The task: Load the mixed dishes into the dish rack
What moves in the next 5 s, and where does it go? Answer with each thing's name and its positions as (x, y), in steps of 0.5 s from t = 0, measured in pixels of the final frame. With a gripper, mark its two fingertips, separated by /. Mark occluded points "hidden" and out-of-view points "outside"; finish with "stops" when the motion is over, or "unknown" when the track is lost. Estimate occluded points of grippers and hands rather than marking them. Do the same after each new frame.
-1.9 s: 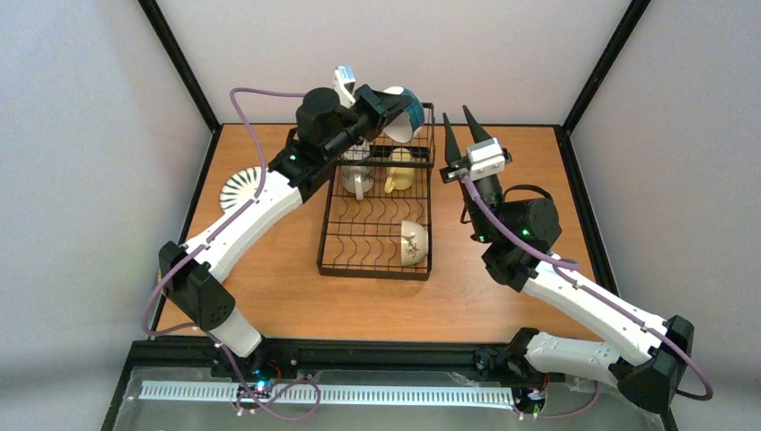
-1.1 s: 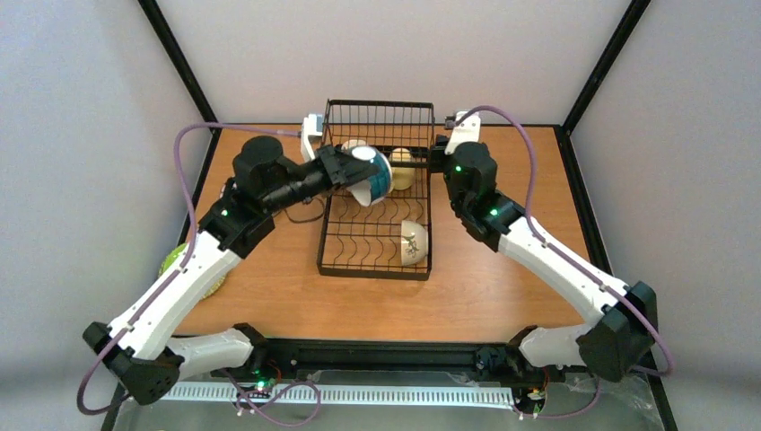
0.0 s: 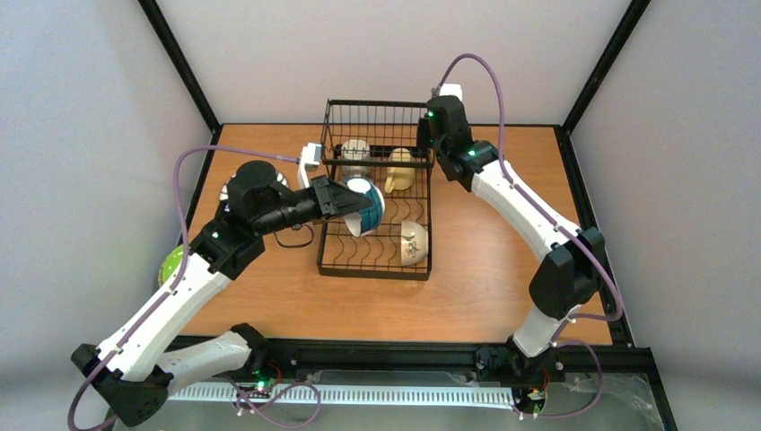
teal and white bowl: (365, 207) (365, 207) (367, 208) (370, 210) (371, 221) (381, 221) (383, 217) (386, 227) (386, 227) stops
left gripper: (375, 202)/(366, 206) (375, 202)/(366, 206) (377, 204)/(369, 207) (379, 204)/(371, 207) (382, 218)/(373, 221) (390, 217)/(383, 220) (389, 213)/(383, 215) (388, 222)/(382, 225) stops
right gripper: (419, 142)/(427, 136) (417, 142)/(426, 136) (416, 133)/(424, 127) (420, 125)/(428, 119) (424, 114)/(432, 108) (429, 110)/(436, 104) (429, 107)/(436, 102) (426, 107)/(433, 101) (425, 107)/(432, 101) stops

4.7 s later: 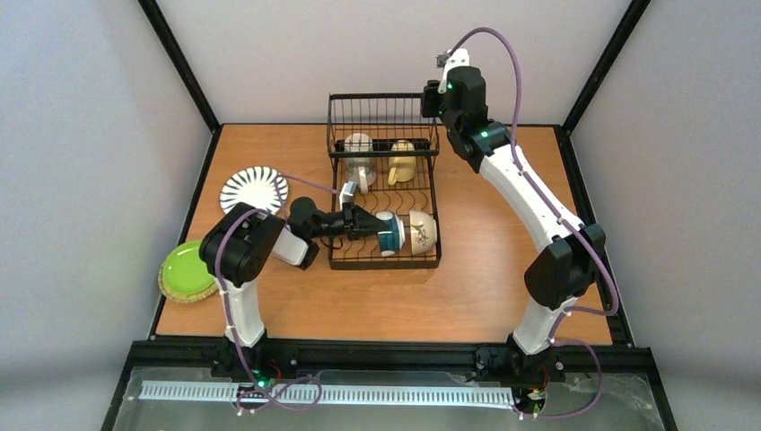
left gripper: (390, 227)/(384, 230) (389, 225)/(383, 227) (388, 222)/(382, 224) (387, 221)/(381, 224) (381, 222)/(377, 229) (376, 224)/(372, 235) (376, 223)/(372, 234) (376, 222)/(372, 231) (376, 223)/(372, 231) (374, 224)/(371, 231) (366, 226)/(362, 232)
right gripper: (422, 111)/(429, 105) (421, 112)/(428, 106) (420, 114)/(427, 108) (418, 119)/(425, 114) (416, 122)/(423, 116) (413, 123)/(420, 117) stops

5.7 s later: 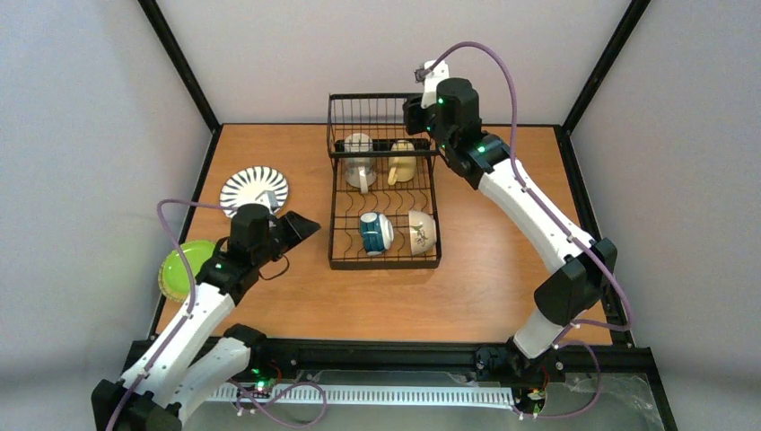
left gripper: (321, 225)/(317, 229) (296, 224)/(293, 229) (274, 222)/(270, 229) (251, 220)/(247, 230) (251, 205)/(247, 219) (251, 194)/(246, 214) (251, 191)/(246, 212) (252, 195)/(246, 215) (254, 199)/(248, 217) (257, 203)/(250, 220) (263, 208)/(256, 223)
right gripper: (405, 129)/(413, 123) (375, 143)/(383, 138) (344, 159)/(352, 155) (313, 175)/(321, 173) (311, 181)/(319, 179) (310, 183)/(318, 181) (312, 180)/(321, 177) (332, 158)/(340, 155) (368, 147)/(376, 144) (400, 140)/(408, 137) (413, 145)/(420, 141)

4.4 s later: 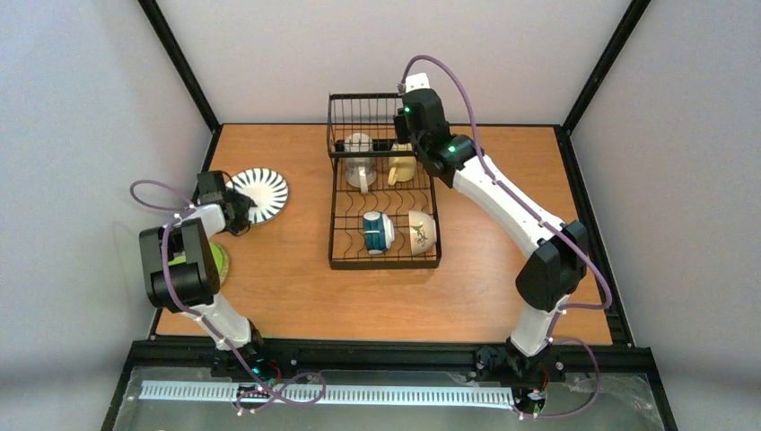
white plate with dark stripes: (254, 195) (253, 199) (251, 203) (252, 208) (254, 214) (261, 220) (270, 231) (279, 236) (287, 238) (294, 240) (294, 240)
left gripper: (256, 202)/(249, 219) (262, 207)/(255, 223) (269, 212)/(261, 226) (274, 217)/(266, 230) (277, 221)/(269, 234) (285, 228)/(276, 240) (297, 236)/(289, 249) (301, 243)/(293, 255) (304, 248)/(295, 259) (304, 254)/(294, 265) (294, 260)/(286, 275)
right gripper: (397, 139)/(405, 136) (410, 144)/(418, 140) (423, 149)/(430, 145) (428, 151)/(435, 146) (428, 151)/(435, 146) (428, 151)/(435, 146) (428, 154)/(435, 149) (429, 155)/(436, 150) (430, 155)/(437, 150) (422, 157)/(429, 153) (378, 168)/(386, 165)

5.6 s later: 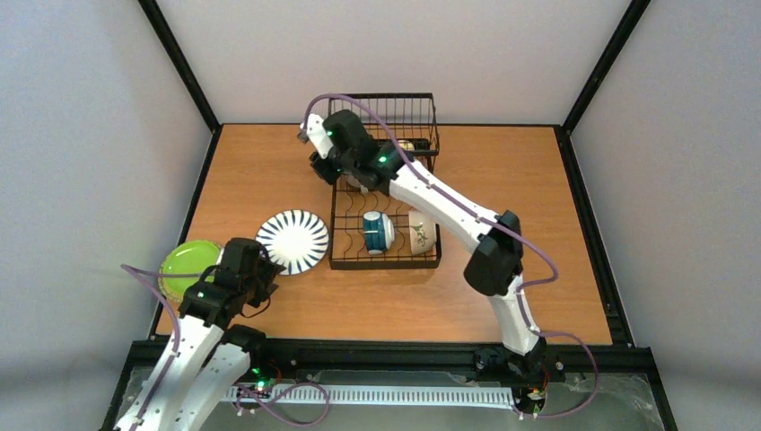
teal and white bowl: (377, 232) (377, 232) (377, 232) (377, 232) (377, 232) (377, 232) (378, 232) (388, 229) (397, 226) stops
black wire dish rack: (384, 183) (384, 183) (384, 183) (384, 183) (384, 183) (384, 183) (385, 183) (395, 180) (405, 177) stops
white mug: (360, 162) (360, 162) (360, 162) (360, 162) (360, 162) (360, 162) (360, 162) (371, 159) (382, 156) stops
yellow mug: (402, 162) (402, 162) (402, 162) (402, 162) (402, 162) (402, 162) (403, 162) (413, 160) (423, 158) stops
left gripper: (283, 268)/(276, 287) (284, 269)/(278, 288) (287, 265)/(281, 287) (288, 262)/(281, 283) (290, 261)/(283, 282) (291, 260)/(284, 281) (291, 260)/(285, 281) (292, 259)/(287, 280) (294, 258)/(288, 280) stops
right gripper: (326, 182)/(335, 180) (311, 204)/(320, 204) (302, 218)/(312, 218) (309, 208)/(317, 207) (316, 210)/(325, 208) (316, 205)/(325, 204) (317, 204)/(326, 202) (326, 200)/(335, 199) (335, 196)/(344, 195) (332, 202)/(340, 201) (329, 208)/(337, 206)

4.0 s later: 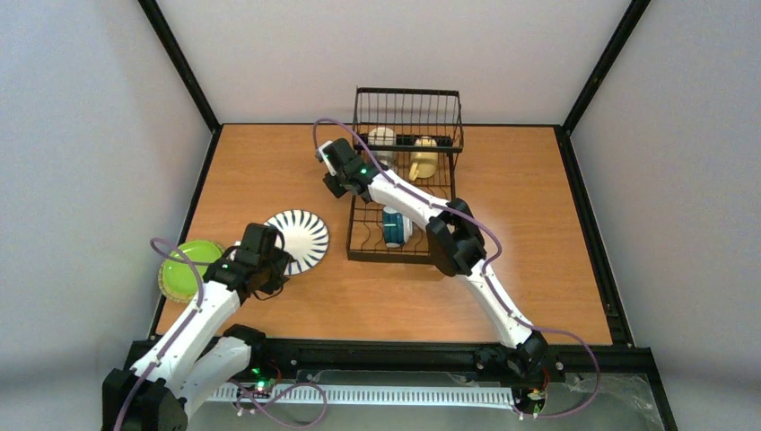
left gripper: (294, 258)/(288, 280) (292, 256)/(285, 277) (291, 253)/(282, 273) (290, 250)/(279, 270) (283, 238)/(271, 257) (281, 236)/(268, 251) (287, 243)/(275, 258) (281, 251)/(269, 267) (277, 261)/(268, 279) (277, 263)/(270, 283) (276, 268)/(272, 289)
right gripper: (335, 196)/(344, 195) (332, 202)/(340, 201) (329, 208)/(337, 206) (326, 213)/(334, 212) (319, 218)/(328, 217) (314, 223)/(322, 223) (315, 218)/(323, 218) (316, 219)/(325, 219) (314, 221)/(322, 220) stops

